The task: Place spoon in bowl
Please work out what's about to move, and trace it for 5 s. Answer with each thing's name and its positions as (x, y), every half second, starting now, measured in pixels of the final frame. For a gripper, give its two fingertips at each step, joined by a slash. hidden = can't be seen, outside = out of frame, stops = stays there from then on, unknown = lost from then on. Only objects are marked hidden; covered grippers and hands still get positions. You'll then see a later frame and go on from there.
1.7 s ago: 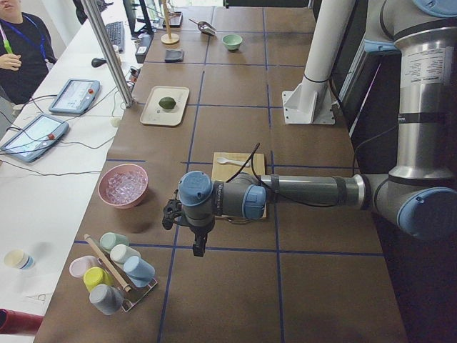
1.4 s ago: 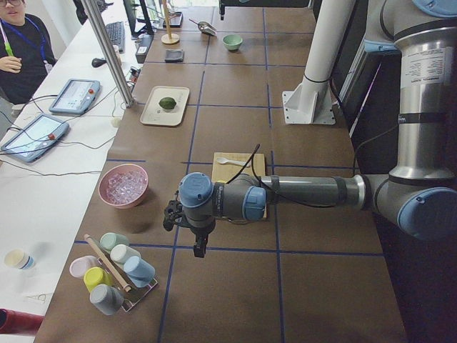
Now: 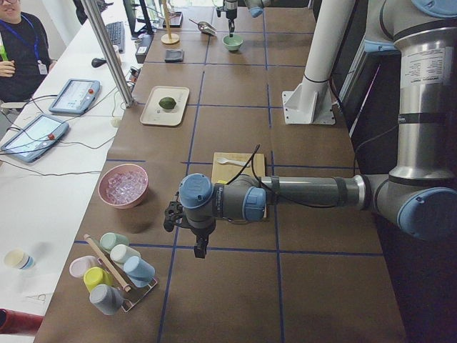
green bowl: (232, 42) (224, 46) (222, 60) (224, 81) (226, 101) stops
left gripper: (201, 258)/(199, 254) (201, 257)/(199, 254) (201, 257)/(199, 254) (201, 258)/(199, 254) (201, 258)/(199, 254) (201, 254)/(199, 250) (200, 250)/(198, 247) (197, 238)/(195, 235) (192, 219)/(190, 216) (187, 199)/(185, 197) (200, 183)/(199, 180)
right gripper: (231, 38)/(231, 36) (224, 41)/(224, 39) (223, 55)/(223, 53) (226, 75)/(227, 73) (229, 93)/(230, 90) (223, 78)/(224, 76) (218, 63)/(218, 61) outside outside outside outside

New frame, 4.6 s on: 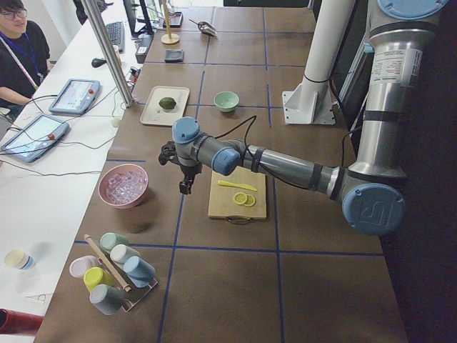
white spoon: hidden hidden (233, 162) (233, 162) (233, 162) (233, 162) (231, 153) (229, 142) (229, 127) (231, 105) (232, 100)
left gripper: (186, 194)/(184, 191) (205, 180)/(204, 176) (220, 169)/(219, 166) (225, 169)/(225, 165) (230, 168)/(229, 164) (231, 166)/(231, 163) (230, 156)/(230, 153) (228, 145)/(228, 143) (228, 130)/(228, 127) (230, 107)/(229, 105) (228, 104)/(227, 101)

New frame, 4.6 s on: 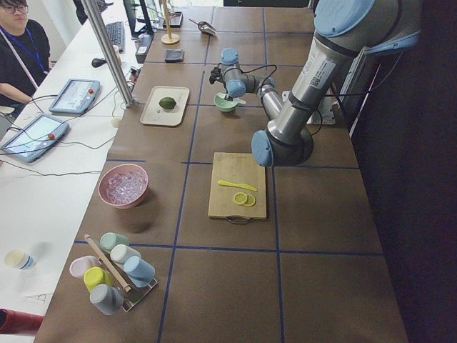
left gripper: (230, 101)/(229, 99) (227, 105)/(226, 102) (224, 110)/(223, 106) (209, 139)/(208, 136) (195, 169)/(193, 166) (186, 200)/(184, 197) (195, 235)/(192, 232) (201, 262)/(199, 258) stops

